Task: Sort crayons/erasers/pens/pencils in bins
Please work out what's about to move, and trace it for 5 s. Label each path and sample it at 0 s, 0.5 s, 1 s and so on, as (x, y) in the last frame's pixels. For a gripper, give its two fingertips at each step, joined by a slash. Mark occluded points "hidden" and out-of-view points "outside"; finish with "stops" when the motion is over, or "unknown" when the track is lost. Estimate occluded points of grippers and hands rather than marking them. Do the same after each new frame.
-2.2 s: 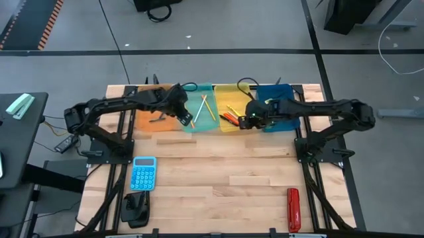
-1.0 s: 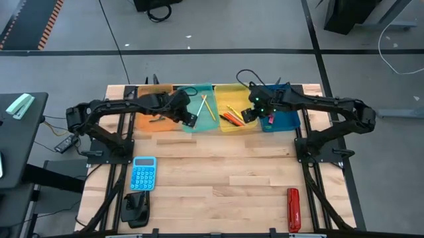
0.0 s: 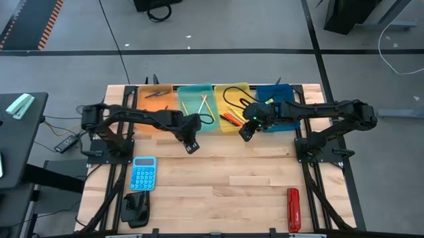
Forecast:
robot's left gripper: (192, 141)/(194, 143) (183, 131)/(184, 132) (177, 130)/(177, 130) (185, 132)/(186, 133) (186, 140)/(186, 140) (185, 141)/(185, 141) (185, 145)/(185, 145) (186, 145)/(187, 145) (186, 146)/(186, 147) (185, 146)/(185, 146) (181, 142)/(182, 143)
robot's right gripper: (241, 130)/(246, 125) (241, 130)/(246, 126) (241, 130)/(247, 127) (243, 139)/(250, 138) (237, 126)/(244, 127) (239, 132)/(246, 131) (251, 140)/(258, 139) (266, 139)/(273, 138) (268, 128)/(275, 128) (273, 129)/(280, 129) (275, 134)/(283, 134)

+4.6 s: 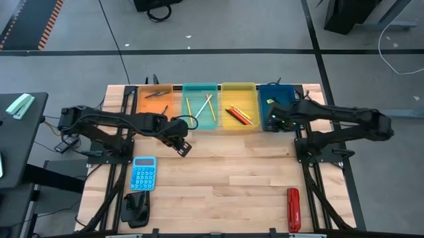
robot's left gripper: (184, 145)/(184, 145) (183, 142)/(184, 142) (169, 136)/(169, 136) (162, 127)/(162, 127) (160, 130)/(160, 130) (161, 129)/(161, 130) (161, 129)/(161, 130) (161, 131)/(161, 132) (157, 134)/(157, 135) (163, 151)/(162, 153) (164, 142)/(163, 143)
robot's right gripper: (274, 129)/(281, 129) (275, 137)/(282, 136) (269, 133)/(272, 132) (282, 122)/(282, 122) (282, 121)/(282, 121) (267, 125)/(267, 125) (267, 124)/(267, 124) (265, 131)/(265, 130) (267, 141)/(266, 141) (261, 142)/(261, 141) (261, 142)/(261, 141)

